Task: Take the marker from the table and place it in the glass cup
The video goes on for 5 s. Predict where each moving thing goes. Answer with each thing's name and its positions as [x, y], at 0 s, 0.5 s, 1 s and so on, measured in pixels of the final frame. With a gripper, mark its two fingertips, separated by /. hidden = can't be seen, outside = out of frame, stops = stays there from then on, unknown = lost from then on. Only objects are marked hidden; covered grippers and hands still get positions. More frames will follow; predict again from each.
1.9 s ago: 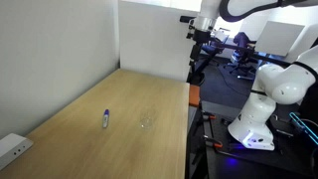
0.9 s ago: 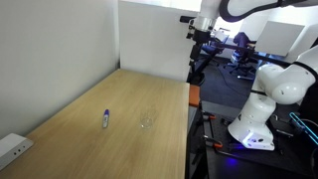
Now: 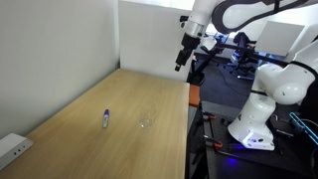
gripper: [182, 65]/[177, 70] [177, 68]/[170, 72] [174, 71]/[164, 74] [168, 76]/[157, 77] [167, 77]/[156, 80] [163, 72]/[151, 71] [160, 75]/[147, 74] [150, 82]/[136, 80] [137, 90]/[121, 88] [126, 94]/[108, 92] [121, 96]/[104, 94]

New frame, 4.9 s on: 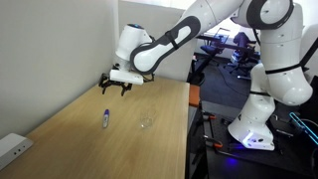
marker with blue cap: [106, 118] [106, 118] [106, 118] [106, 118] [106, 118] [106, 118] [106, 118] [106, 118] [105, 118] [102, 116] [101, 111]
gripper: [121, 94]/[104, 93] [121, 100]/[105, 100] [120, 106]/[104, 106] [118, 109]/[102, 110] [116, 111]/[100, 112] [114, 112]/[98, 114] [113, 113]/[96, 115] [112, 115]/[96, 117] [108, 116]/[100, 117] [105, 115]/[101, 116] [101, 108]/[97, 109]

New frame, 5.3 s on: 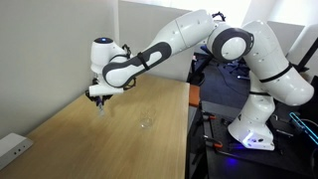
marker with blue cap: [100, 106] [105, 99] [110, 91] [115, 83] [119, 78] [122, 77] [124, 76] [125, 76] [125, 76] [125, 76] [129, 78]
gripper: [102, 104]/[97, 105] [106, 97]/[101, 98] [111, 88]/[107, 88] [116, 79]/[111, 79] [120, 76]/[116, 76] [124, 76]/[120, 76] [126, 76]/[122, 75] [126, 76]/[122, 75] [127, 76]/[122, 75] [127, 76]/[122, 76] [130, 77]/[125, 77]

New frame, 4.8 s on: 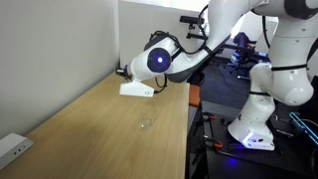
marker with blue cap: [126, 77] [132, 79] [139, 81] [147, 88] [152, 93] [154, 96] [153, 99] [151, 100] hidden hidden [148, 114]
gripper: [128, 76]/[123, 76] [134, 78]/[129, 78] [140, 80]/[136, 79] [148, 87]/[144, 87] [154, 92]/[150, 91] [156, 94]/[151, 94] [156, 98]/[152, 97] [153, 98]/[149, 98] [150, 99]/[145, 99] [153, 99]/[141, 99] [153, 93]/[137, 90]

